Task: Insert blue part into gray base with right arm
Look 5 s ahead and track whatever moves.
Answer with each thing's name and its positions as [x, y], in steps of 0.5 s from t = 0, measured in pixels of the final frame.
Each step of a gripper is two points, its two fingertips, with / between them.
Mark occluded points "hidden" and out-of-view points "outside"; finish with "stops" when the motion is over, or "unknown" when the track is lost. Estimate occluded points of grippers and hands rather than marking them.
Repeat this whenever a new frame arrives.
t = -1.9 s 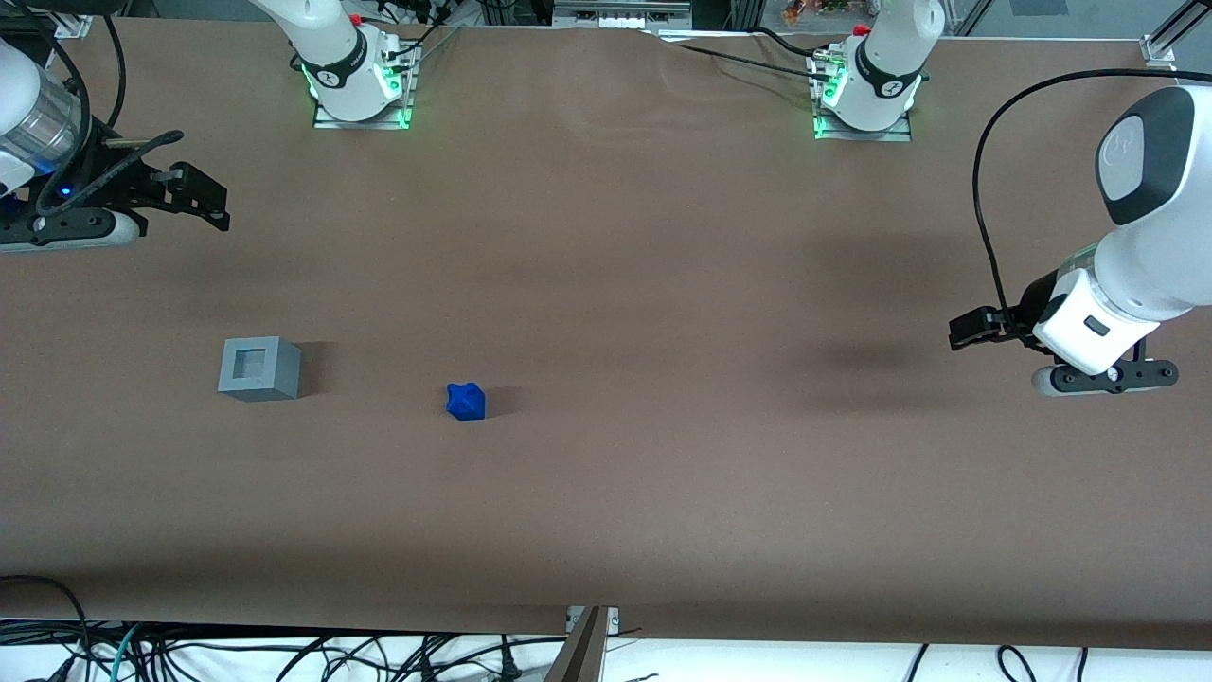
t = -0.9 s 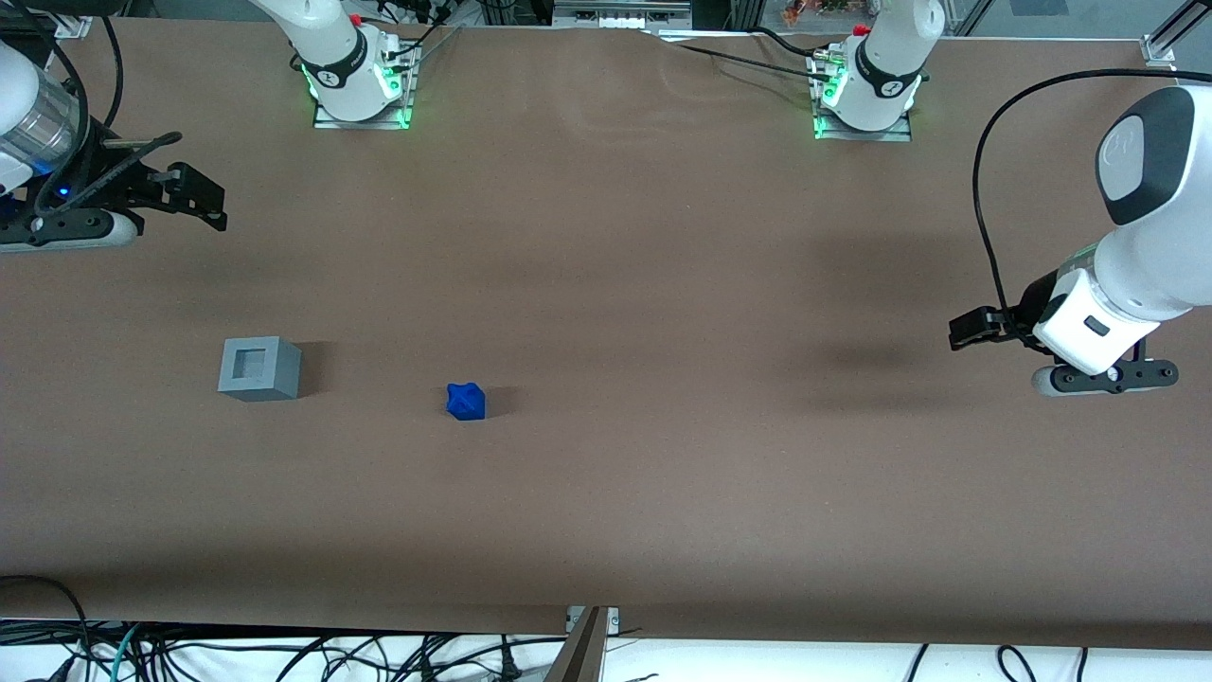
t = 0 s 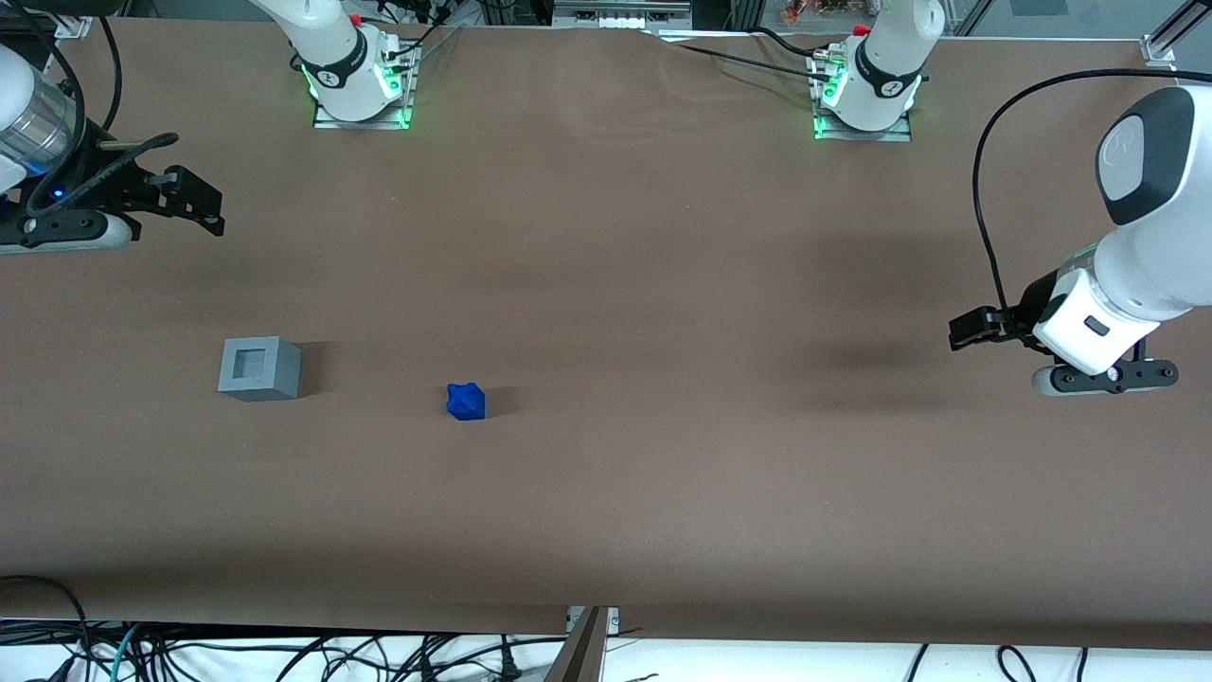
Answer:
gripper: [141, 234]/[216, 229] [141, 239]/[217, 234] [142, 240]/[217, 235] [142, 240]/[218, 235] [142, 240]/[218, 235] [145, 240]/[220, 235] [150, 245]/[224, 240] [159, 252]/[232, 246] [238, 277]/[307, 274] [367, 333]/[426, 330] [411, 374]/[465, 374]

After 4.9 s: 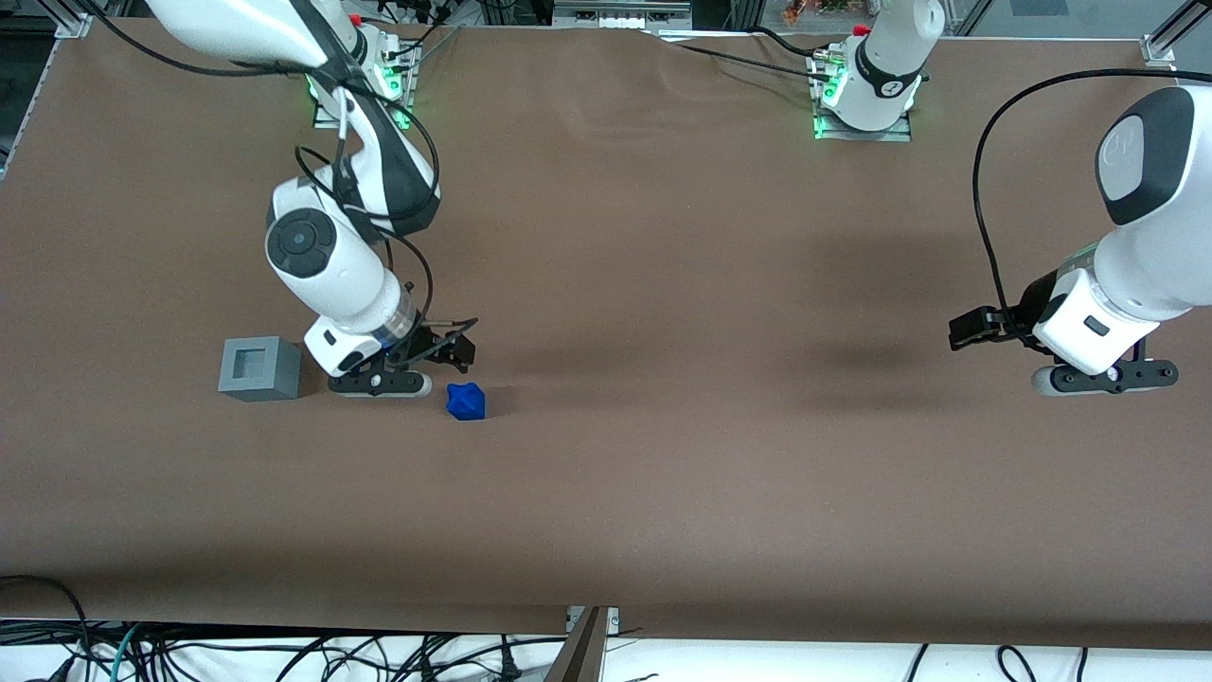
blue part: [466, 402] [466, 402] [466, 402] [457, 402] [396, 389] [266, 353] [209, 322] [229, 342] [233, 350] stops
gripper: [409, 369]/[464, 369] [432, 388]/[483, 391] [445, 395]/[494, 398] [444, 404]/[473, 405] [400, 391]/[430, 390] [249, 357]/[281, 352] [179, 318]/[212, 314] [211, 343]/[242, 338] [215, 360]/[244, 355] stops

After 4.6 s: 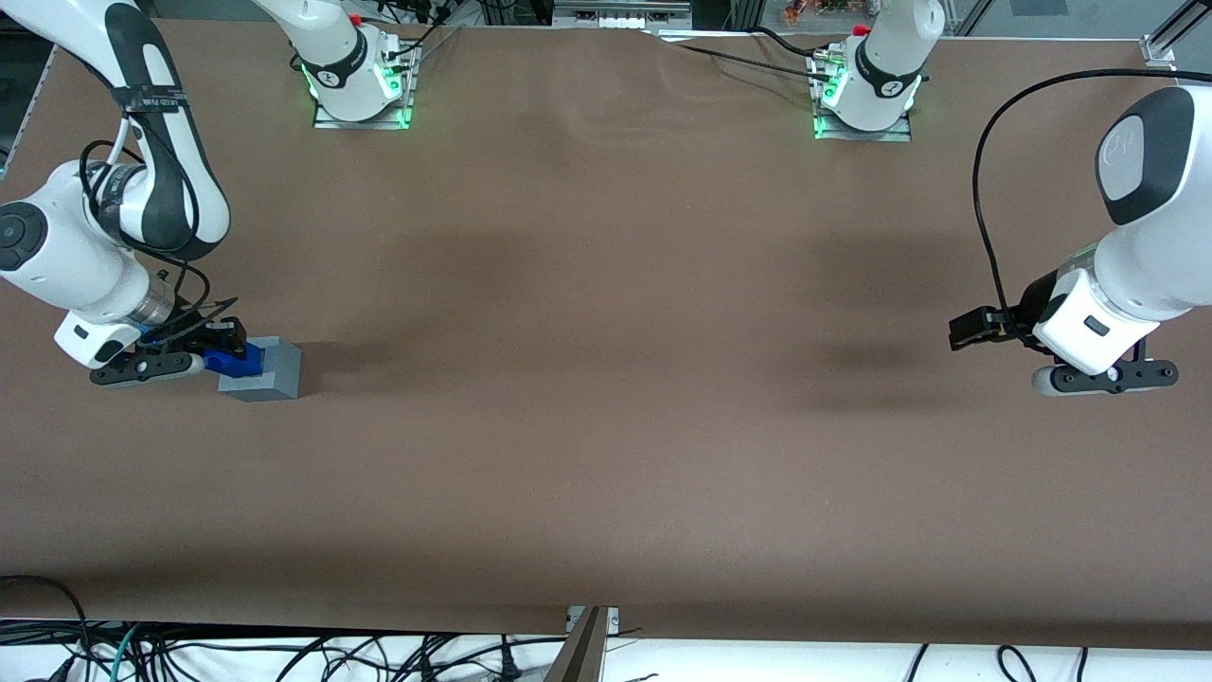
gripper: [213, 361]/[242, 356] [218, 362]/[247, 357] [222, 365]/[250, 361] [220, 367]/[250, 363] [200, 371]/[254, 363] [204, 366]/[260, 356] [201, 344]/[262, 333] [194, 296]/[259, 286] [181, 278]/[249, 267] [160, 240]/[231, 229] [154, 238]/[227, 227]

